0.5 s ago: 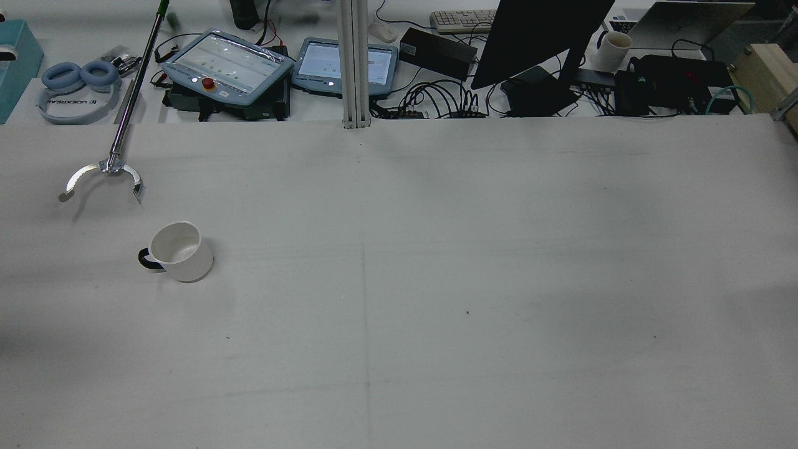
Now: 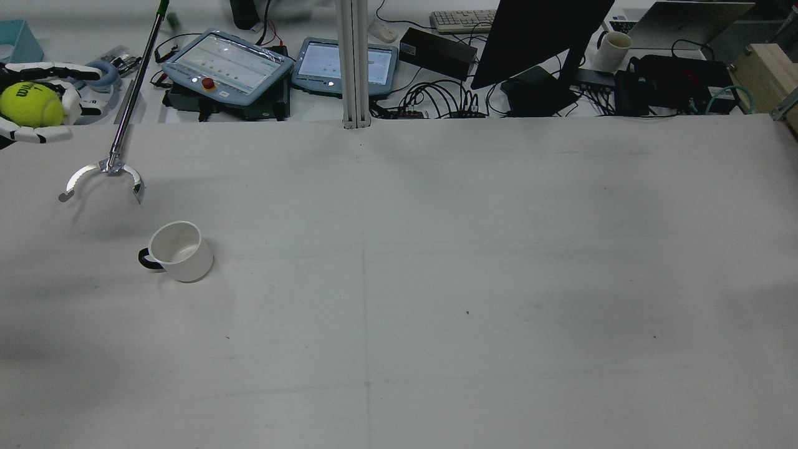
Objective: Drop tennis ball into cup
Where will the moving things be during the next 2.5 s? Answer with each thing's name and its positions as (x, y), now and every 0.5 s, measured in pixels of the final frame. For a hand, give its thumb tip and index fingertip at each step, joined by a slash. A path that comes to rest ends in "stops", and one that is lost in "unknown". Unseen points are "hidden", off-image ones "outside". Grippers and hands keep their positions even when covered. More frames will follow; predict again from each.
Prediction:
yellow tennis ball: (31, 106) (105, 161) (131, 182) (137, 189) (136, 186) (158, 202)
five-fingered robot hand: (70, 133)/(100, 74) (133, 183)/(167, 137) (156, 198)/(181, 139) (161, 202)/(183, 136) (155, 186)/(182, 133) (150, 172)/(182, 133)

